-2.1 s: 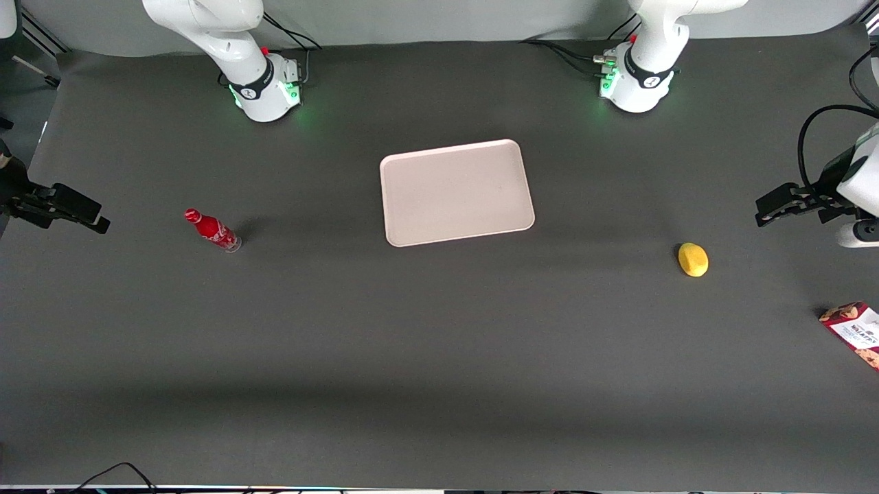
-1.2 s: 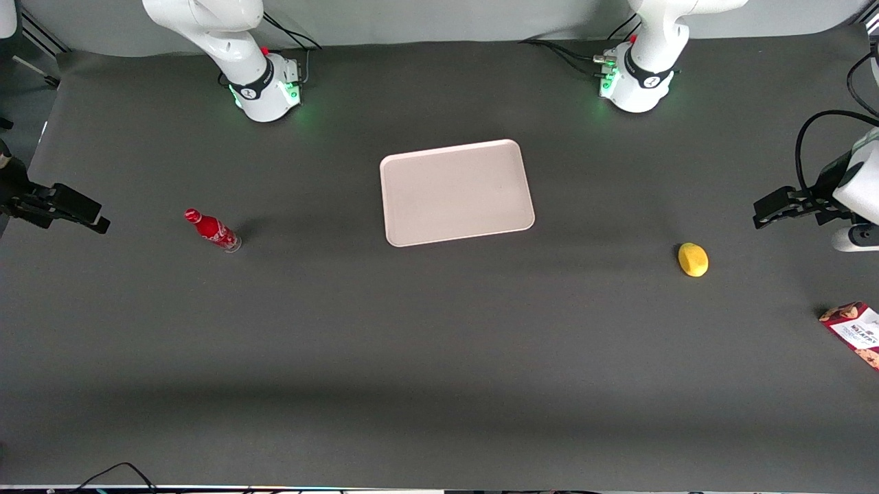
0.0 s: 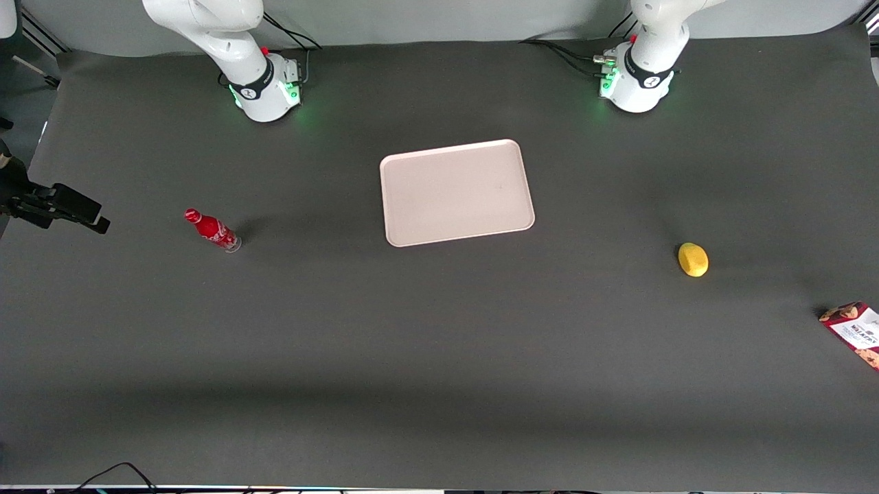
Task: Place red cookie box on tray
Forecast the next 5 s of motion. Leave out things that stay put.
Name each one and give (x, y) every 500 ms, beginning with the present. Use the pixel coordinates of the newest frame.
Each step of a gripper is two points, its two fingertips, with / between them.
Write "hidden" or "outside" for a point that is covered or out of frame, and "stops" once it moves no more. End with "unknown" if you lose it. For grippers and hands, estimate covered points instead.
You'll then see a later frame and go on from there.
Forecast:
red cookie box: (868, 340) (868, 340) (868, 340) (868, 340) (868, 340) (870, 341) (875, 343) (877, 339) (877, 320) (859, 297) (761, 262)
gripper: outside outside outside outside (878, 355)/outside (878, 362)/outside outside outside outside (870, 299)/(876, 299) (746, 268)/(752, 267)

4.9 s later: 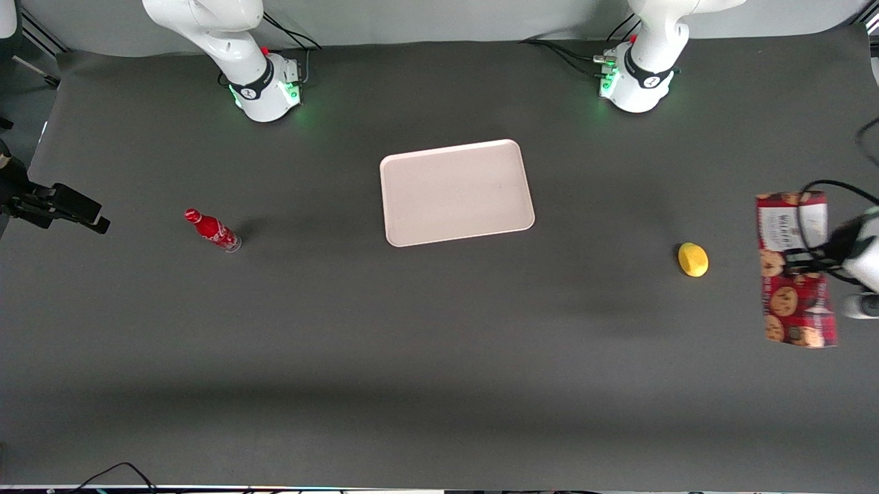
red cookie box: (797, 269) (664, 240) (577, 200) (521, 187) (510, 185) (505, 182) stops
gripper: (784, 272)/(791, 272) (657, 244)/(663, 243) (573, 206)/(578, 205) (517, 185)/(521, 184) (506, 184)/(511, 184) (502, 182)/(506, 182) (502, 185)/(506, 184) (501, 182)/(505, 182) (496, 181)/(506, 180) (482, 183)/(517, 178) (479, 186)/(514, 181)

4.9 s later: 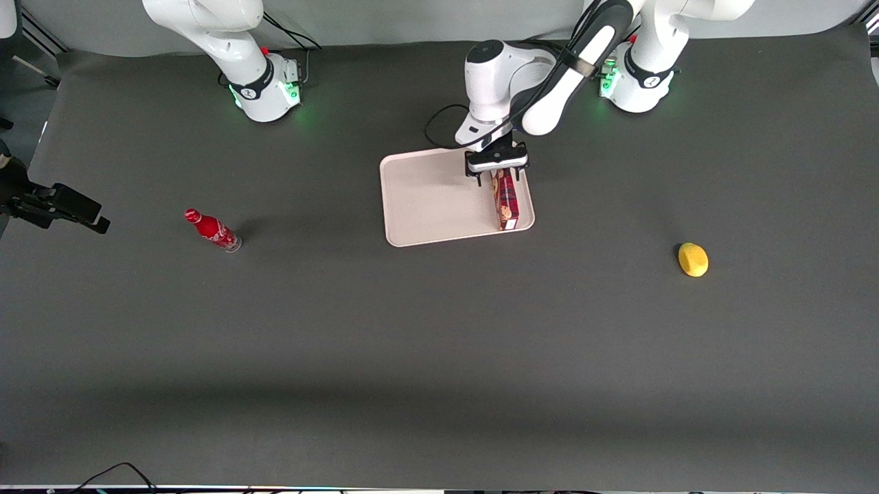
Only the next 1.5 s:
gripper: (481, 183)/(515, 178) (485, 193)/(523, 187) (556, 184)/(604, 182) (693, 181)/(751, 181)

